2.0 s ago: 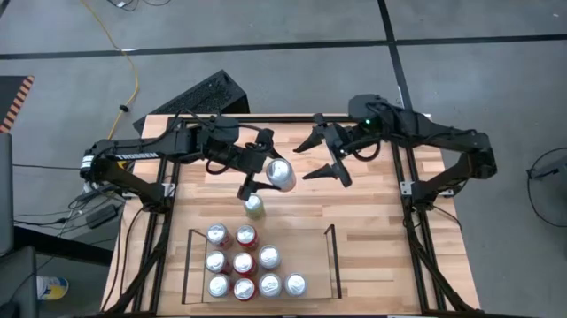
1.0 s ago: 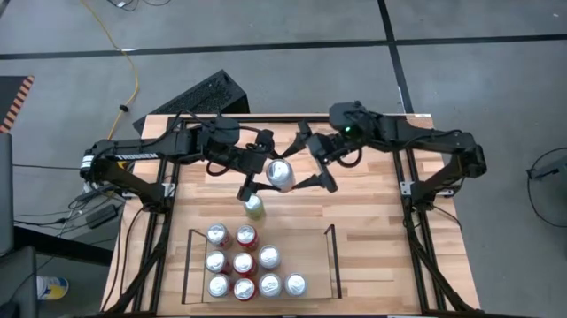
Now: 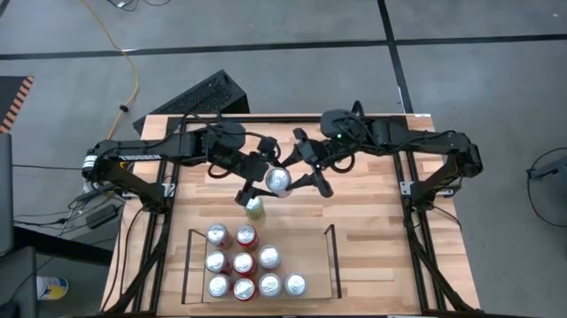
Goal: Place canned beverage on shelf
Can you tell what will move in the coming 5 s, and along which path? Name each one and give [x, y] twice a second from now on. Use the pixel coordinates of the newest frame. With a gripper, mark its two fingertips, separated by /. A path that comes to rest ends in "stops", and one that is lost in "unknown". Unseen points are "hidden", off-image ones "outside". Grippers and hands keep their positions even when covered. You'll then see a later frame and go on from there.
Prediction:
silver and red can: [279, 182] [277, 186] [276, 185] [275, 185] [274, 185] [271, 183] [272, 183] [272, 180] [263, 181] [265, 174] [267, 162]
robot's left gripper: [289, 171]/[281, 192] [288, 175]/[279, 196] [286, 170]/[279, 191] [285, 169]/[277, 191] [285, 170]/[276, 191] [281, 172]/[271, 192] [281, 174]/[270, 193] [283, 172]/[271, 189] [274, 173]/[261, 191] [277, 158]/[263, 172] [282, 153]/[269, 172]
robot's right gripper: [282, 189]/[276, 173] [282, 190]/[277, 178] [280, 190]/[278, 178] [279, 196]/[278, 184] [281, 199]/[280, 187] [290, 194]/[289, 182] [280, 191]/[277, 165] [280, 200]/[274, 175] [300, 190]/[297, 164] [297, 199]/[291, 174] [297, 190]/[295, 166]

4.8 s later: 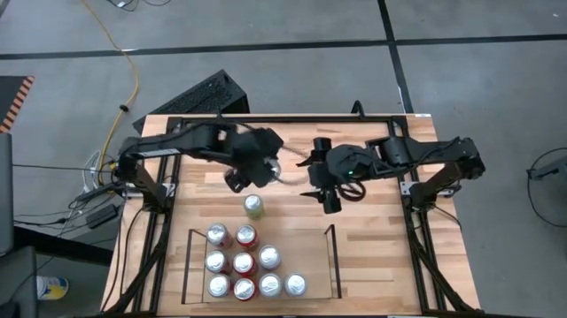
silver and red can: [267, 170] [267, 152] [268, 150] [270, 150] [271, 152] [270, 155] [270, 158] [271, 159] [275, 155] [265, 164] [264, 178]
robot's left gripper: [277, 158]/[263, 174] [277, 140]/[267, 163] [277, 137]/[268, 161] [281, 137]/[271, 162] [284, 140]/[274, 166] [288, 139]/[278, 166] [285, 150]/[272, 177] [286, 149]/[274, 177] [284, 141]/[273, 169] [274, 153]/[259, 178] [277, 171]/[262, 191]
robot's right gripper: [300, 193]/[297, 168] [283, 172]/[285, 148] [280, 157]/[285, 132] [275, 162]/[279, 136] [274, 159]/[278, 133] [273, 158]/[277, 134] [264, 166]/[267, 142] [264, 169]/[266, 144] [284, 161]/[285, 136] [300, 163]/[302, 139] [296, 181]/[295, 157]

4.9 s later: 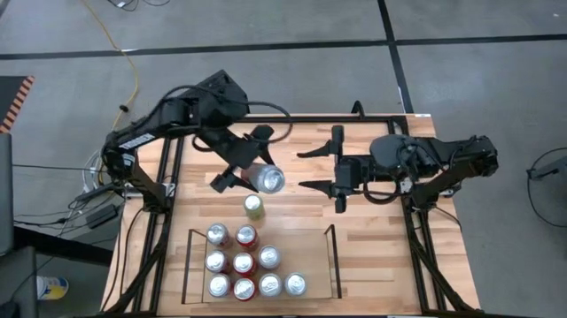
silver and red can: [263, 178] [265, 180] [268, 182] [268, 182] [266, 183] [267, 181] [271, 179] [272, 179] [272, 175] [273, 174] [275, 170]
robot's left gripper: [275, 169]/[260, 190] [279, 174]/[265, 193] [280, 175]/[265, 194] [281, 174]/[266, 193] [278, 175]/[264, 194] [278, 172]/[264, 191] [279, 171]/[267, 189] [280, 170]/[268, 187] [281, 165]/[269, 183] [282, 164]/[270, 181] [284, 160]/[273, 178]
robot's right gripper: [298, 181]/[297, 156] [290, 192]/[285, 169] [292, 196]/[285, 171] [283, 196]/[274, 172] [283, 197]/[273, 175] [283, 198]/[273, 179] [286, 190]/[276, 172] [288, 189]/[279, 172] [290, 182]/[283, 162] [287, 185]/[278, 167] [290, 181]/[283, 162]

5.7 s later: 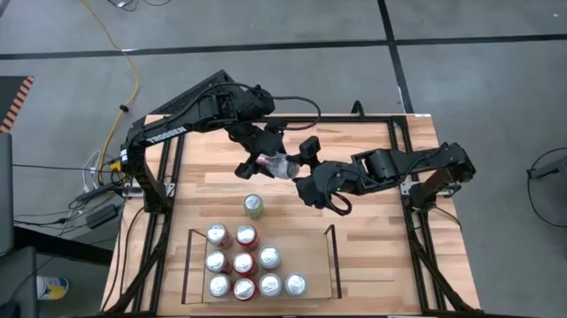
silver and red can: [278, 165] [278, 168] [278, 170] [277, 173] [276, 176] [287, 177] [302, 184] [309, 204] [308, 219] [300, 232] [296, 237]
robot's left gripper: [287, 157]/[276, 176] [289, 160]/[277, 178] [290, 161]/[278, 179] [290, 168]/[277, 186] [288, 161]/[277, 180] [280, 148]/[271, 171] [264, 137]/[257, 162] [259, 138]/[253, 162] [255, 138]/[249, 162] stops
robot's right gripper: [293, 178]/[287, 158] [291, 180]/[285, 160] [289, 179]/[282, 159] [287, 181]/[281, 167] [287, 184]/[281, 169] [292, 186]/[287, 172] [315, 191]/[313, 174] [315, 210]/[312, 194] [307, 225]/[305, 208] [301, 241]/[300, 225] [299, 249]/[299, 233]

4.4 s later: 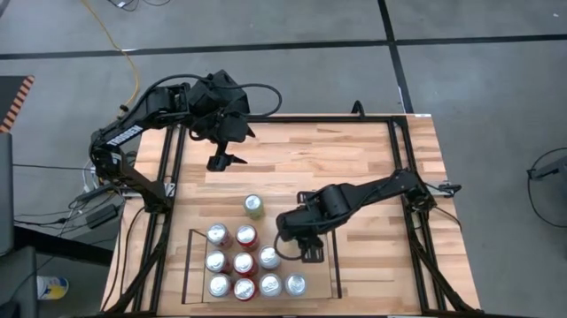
silver and red can: [301, 231] [297, 236] [295, 240] [295, 243] [297, 245] [296, 246] [295, 247] [294, 249] [293, 251] stops
robot's right gripper: [302, 240]/[301, 224] [299, 247]/[298, 231] [298, 252]/[297, 236] [296, 254]/[295, 238] [298, 256]/[297, 240] [299, 256]/[296, 241] [298, 257]/[295, 241] [295, 261]/[292, 245] [295, 262]/[292, 246] stops

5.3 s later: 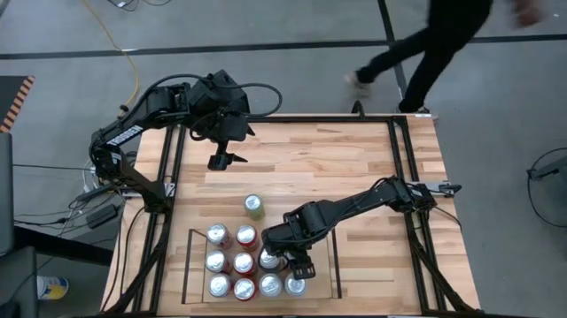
green can: [254, 207] [254, 207] [254, 207] [254, 207] [254, 207] [254, 207] [254, 207] [254, 207] [254, 207] [257, 205] [272, 197]
robot's left gripper: [254, 135]/[248, 160] [254, 136]/[248, 161] [254, 136]/[248, 161] [254, 136]/[248, 160] [254, 136]/[248, 160] [244, 129]/[239, 155] [222, 117]/[224, 143] [218, 111]/[224, 136] stops
robot's right gripper: [295, 265]/[292, 245] [298, 266]/[294, 246] [296, 262]/[292, 242] [296, 264]/[293, 244] [299, 268]/[294, 243] [304, 253]/[302, 229] [280, 200]/[275, 176] [260, 206]/[248, 185] [252, 212]/[239, 193] [257, 211]/[246, 193] [257, 209]/[250, 197]

